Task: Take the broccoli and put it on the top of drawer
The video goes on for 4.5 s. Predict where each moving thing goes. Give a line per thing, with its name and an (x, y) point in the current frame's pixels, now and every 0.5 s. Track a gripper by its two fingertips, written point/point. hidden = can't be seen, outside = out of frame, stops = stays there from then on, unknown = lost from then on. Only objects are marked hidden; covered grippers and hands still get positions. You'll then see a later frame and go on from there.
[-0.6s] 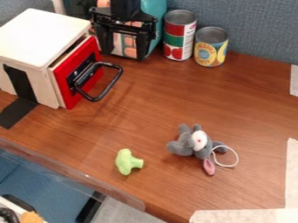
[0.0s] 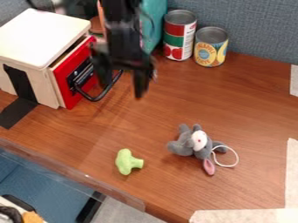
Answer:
green toy broccoli: (128, 162) (128, 162) (128, 162) (125, 159) (120, 155) (92, 107) (63, 59) (39, 22) (35, 29) (35, 34)
black robot gripper: (105, 88)/(139, 98) (101, 124)/(135, 136) (97, 160)/(131, 174) (104, 159)/(133, 169) (106, 154)/(127, 160) (78, 108)/(99, 111) (49, 61)/(71, 63) (25, 25)/(47, 24) (22, 31)/(43, 31) (19, 36)/(49, 35)

